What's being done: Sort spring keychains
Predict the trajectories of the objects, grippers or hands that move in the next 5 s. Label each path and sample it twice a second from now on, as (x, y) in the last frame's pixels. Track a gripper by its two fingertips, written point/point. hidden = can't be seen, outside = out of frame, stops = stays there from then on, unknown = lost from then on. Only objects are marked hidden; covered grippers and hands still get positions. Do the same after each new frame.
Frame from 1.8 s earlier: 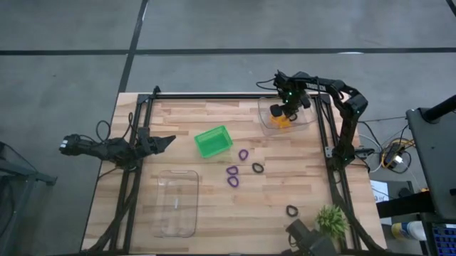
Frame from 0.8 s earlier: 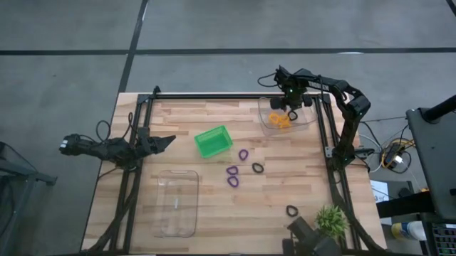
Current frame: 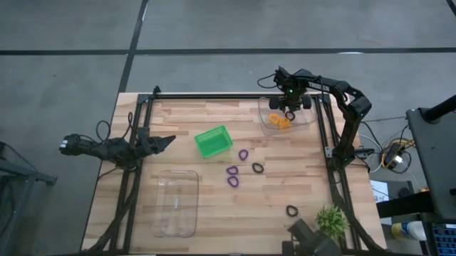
black spring keychain: (290, 116) (290, 116) (290, 116) (290, 112) (291, 109) (291, 106) (290, 105) (290, 106) (291, 107) hidden hidden
orange spring keychain: (283, 122) (283, 122) (284, 122) (285, 119) (287, 117) (288, 115) (286, 114) (287, 115) (301, 118) stops
right gripper: (287, 112)/(294, 112) (287, 112)/(294, 112) (289, 118)/(292, 118) (289, 114)/(292, 114) (290, 110)/(293, 109) (290, 107)/(293, 106) (289, 106)/(291, 105) (289, 107)/(291, 106) (289, 108)/(291, 107) (279, 109)/(281, 107) (256, 123)/(259, 122)

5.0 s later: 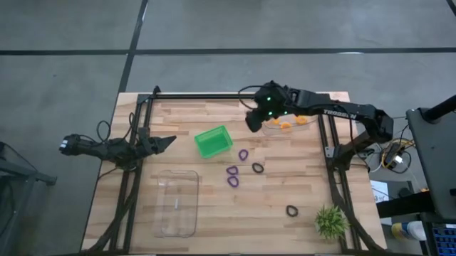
right gripper: (256, 123)/(259, 122) (232, 139)/(234, 138) (215, 143)/(217, 141) (213, 145)/(217, 141) (214, 148)/(219, 144) (221, 153)/(225, 148) (229, 159)/(232, 155) (238, 169)/(241, 165) (253, 173)/(256, 169) (273, 178)/(276, 174) (286, 199)/(289, 195)

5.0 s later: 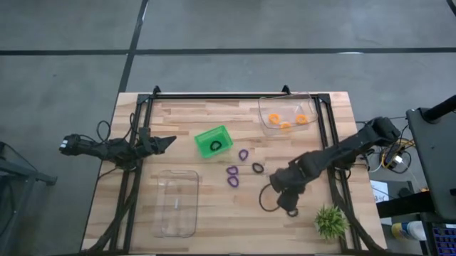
black spring keychain: (292, 210) hidden hidden hidden hidden hidden hidden hidden hidden (236, 140) (233, 138)
left gripper: (177, 137)/(177, 138) (177, 137)/(177, 138) (177, 137)/(177, 138) (177, 137)/(177, 138) (177, 137)/(177, 138) (177, 137)/(177, 138) (177, 137)/(177, 138) (179, 137)/(179, 139) (193, 140)/(193, 142) (212, 138)/(212, 140) (225, 136)/(224, 138)
right gripper: (286, 199)/(289, 195) (290, 206)/(293, 201) (289, 211)/(291, 206) (289, 212)/(291, 210) (288, 211)/(290, 209) (282, 206)/(283, 205) (269, 190)/(270, 188) (256, 170)/(258, 169) (247, 152)/(248, 150) (237, 140)/(238, 138) (235, 138)/(236, 136)

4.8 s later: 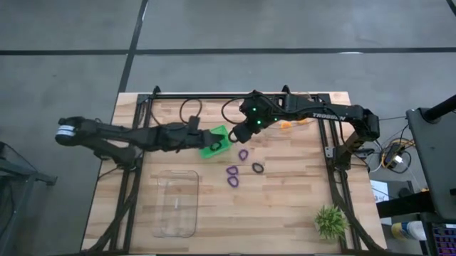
black spring keychain: (233, 137) (232, 138) (232, 139) (231, 140) (229, 139) (225, 137) (217, 133) (210, 133) (214, 141) stops
left gripper: (224, 136)/(224, 138) (226, 135)/(225, 138) (228, 135)/(227, 139) (229, 135)/(228, 139) (228, 136)/(227, 139) (224, 135)/(224, 137) (216, 133)/(216, 135) (210, 133)/(210, 135) (213, 140)/(213, 142) (215, 134)/(214, 138) (215, 126)/(214, 130)
right gripper: (235, 138)/(236, 136) (235, 139)/(236, 137) (235, 140)/(235, 138) (234, 141)/(234, 138) (232, 140)/(232, 138) (230, 139)/(230, 136) (227, 139)/(227, 136) (224, 143)/(226, 140) (224, 144)/(226, 141) (235, 153)/(237, 149) (246, 161)/(249, 157)

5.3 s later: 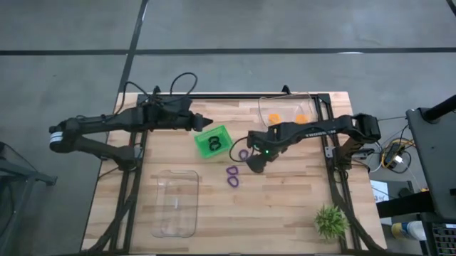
black spring keychain: (258, 168) hidden hidden hidden hidden (248, 147) (247, 145) stops
left gripper: (213, 121)/(212, 122) (212, 118)/(212, 119) (212, 118)/(212, 119) (213, 118)/(213, 120) (219, 121)/(219, 122) (227, 126)/(227, 127) (240, 137)/(239, 139) (246, 142)/(244, 144) (244, 149)/(242, 151) (243, 150)/(242, 152) (244, 145)/(243, 146)
right gripper: (253, 166)/(256, 162) (256, 169)/(260, 165) (256, 169)/(259, 166) (255, 168)/(256, 166) (253, 158)/(254, 156) (250, 150)/(251, 147) (249, 147)/(250, 145) stops

